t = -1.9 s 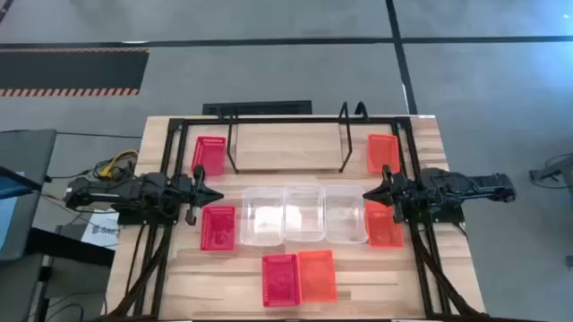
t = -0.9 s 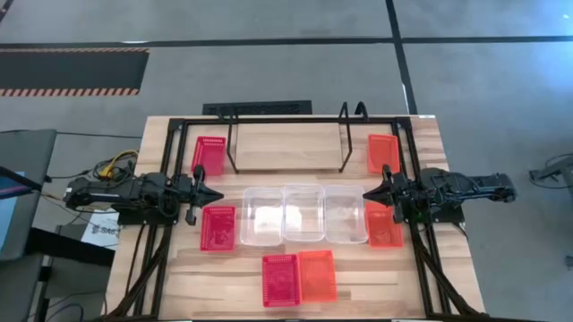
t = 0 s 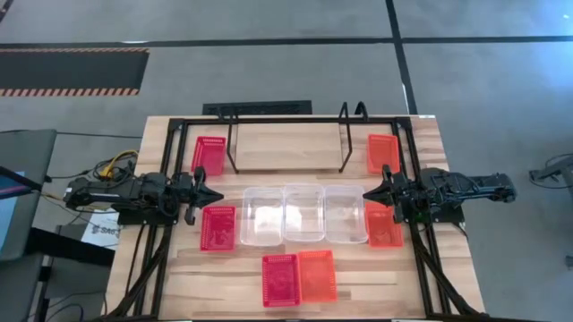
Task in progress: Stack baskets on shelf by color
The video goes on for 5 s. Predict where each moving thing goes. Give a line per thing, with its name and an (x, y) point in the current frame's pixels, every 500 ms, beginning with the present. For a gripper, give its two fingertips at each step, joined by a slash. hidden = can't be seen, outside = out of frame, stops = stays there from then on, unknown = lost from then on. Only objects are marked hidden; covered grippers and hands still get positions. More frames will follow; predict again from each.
robot's left gripper: (224, 198)/(224, 198) (224, 184)/(224, 184) (220, 174)/(220, 174) (227, 184)/(227, 184) (258, 194)/(258, 194) (251, 197)/(251, 197) stops
robot's right gripper: (364, 197)/(363, 196) (363, 195)/(363, 193) (377, 175)/(377, 173) (393, 159)/(392, 158) (404, 159)/(403, 157) (384, 162)/(383, 161) (360, 166)/(360, 164) (325, 183)/(326, 179) (307, 188)/(308, 180) (304, 190)/(304, 179) (298, 186)/(298, 175)

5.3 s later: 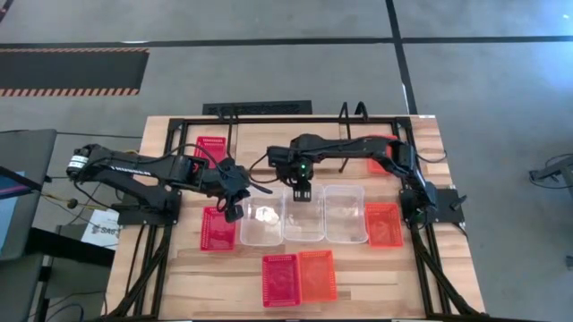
clear plastic container: (304, 213) (303, 212) (303, 210) (307, 175) (312, 146) (322, 143) stops
robot's left gripper: (249, 194)/(250, 195) (249, 194)/(250, 195) (249, 194)/(250, 195) (250, 195)/(250, 196) (250, 194)/(250, 195) (250, 183)/(251, 184) (250, 181)/(250, 182) (250, 181)/(250, 182) (250, 181)/(250, 182) (245, 181)/(245, 183) (250, 187)/(249, 197)
robot's right gripper: (300, 191)/(301, 180) (303, 191)/(304, 185) (305, 183)/(305, 183) (313, 135)/(313, 135) (322, 118)/(322, 118) (328, 120)/(328, 120) (322, 124)/(322, 124) (320, 119)/(320, 116) (314, 118)/(314, 115) (305, 176)/(305, 175) (291, 191)/(291, 186)

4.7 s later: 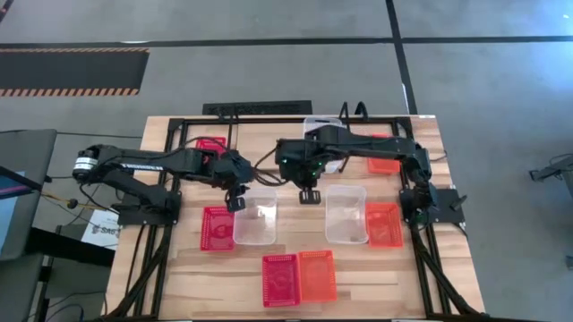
clear plastic container: (255, 216) (255, 215) (255, 214) (255, 214) (256, 213) (256, 212) (260, 201) (264, 170) (274, 149) (277, 144) (280, 143)
robot's left gripper: (248, 183)/(249, 189) (250, 189)/(249, 199) (259, 184)/(259, 184) (261, 183)/(261, 186) (258, 181)/(257, 192) (257, 184)/(257, 190) (264, 174)/(264, 174) (257, 139)/(257, 139) (266, 118)/(266, 118) (268, 115)/(268, 115) (267, 113)/(267, 113)
robot's right gripper: (299, 186)/(299, 182) (289, 195)/(289, 189) (292, 194)/(292, 190) (294, 199)/(294, 196) (293, 202)/(293, 199) (292, 203)/(292, 199) (294, 204)/(294, 200) (308, 201)/(308, 197) (323, 156)/(323, 155) (309, 145)/(311, 140) (301, 143)/(308, 130)

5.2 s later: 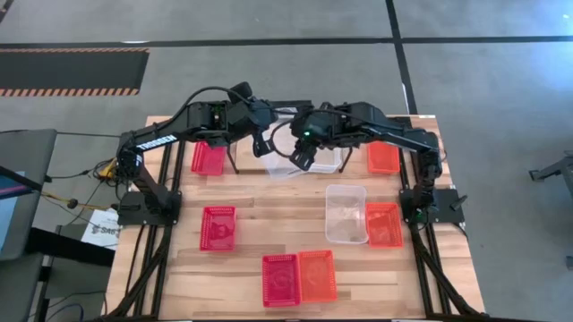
clear plastic container: (280, 143) (281, 146) (284, 152) (285, 152) (294, 157) (306, 140) (319, 117) (320, 118) (320, 123) (323, 121) (325, 119)
robot's left gripper: (268, 113)/(268, 113) (268, 114)/(268, 114) (273, 121)/(273, 121) (274, 122)/(274, 122) (279, 115)/(280, 119) (249, 130)/(251, 136) (248, 159)/(249, 164) stops
robot's right gripper: (296, 143)/(304, 131) (294, 142)/(301, 130) (298, 139)/(306, 128) (296, 139)/(301, 133) (300, 138)/(300, 138) (310, 124)/(310, 124) (331, 107)/(331, 107) (333, 114)/(333, 114) (330, 123)/(330, 123) (333, 126)/(333, 126) (340, 118)/(340, 118)

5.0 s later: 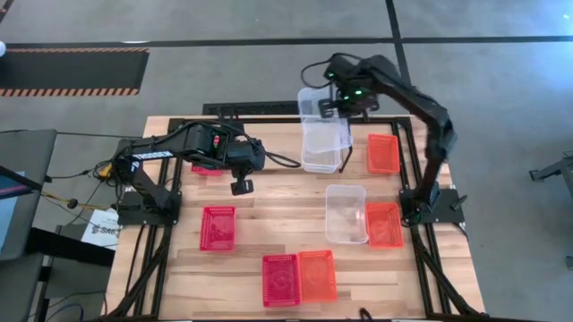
clear plastic container: (325, 119) (348, 105) (337, 134) (327, 136) (326, 135) (329, 138) (330, 134) (332, 137) (331, 141) (329, 143) (329, 146)
robot's right gripper: (340, 118)/(340, 118) (365, 104)/(365, 104) (349, 134)/(349, 134) (335, 139)/(335, 139) (334, 138)/(334, 138) (341, 138)/(341, 138) (342, 134)/(342, 134) (344, 138)/(344, 138) (345, 142)/(345, 142) (343, 140)/(347, 140) (338, 129)/(342, 129)

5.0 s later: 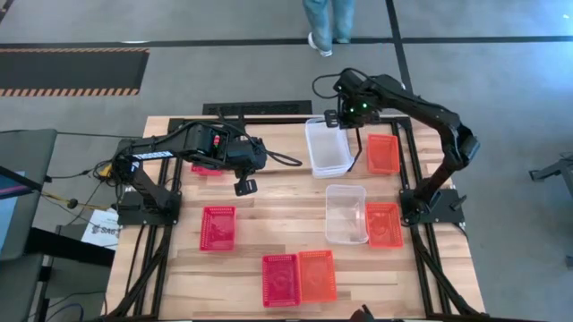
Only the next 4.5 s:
clear plastic container: (346, 214) (346, 214) (346, 214) (346, 214) (346, 214) (346, 214) (346, 214) (345, 221) (326, 209) (338, 164)
robot's right gripper: (338, 129)/(342, 129) (343, 162)/(347, 160) (349, 216)/(354, 214) (363, 210)/(368, 209) (359, 195)/(367, 192) (357, 191)/(367, 188) (356, 197)/(365, 195) (355, 198)/(355, 198) (322, 179)/(322, 179) (352, 116)/(352, 116)

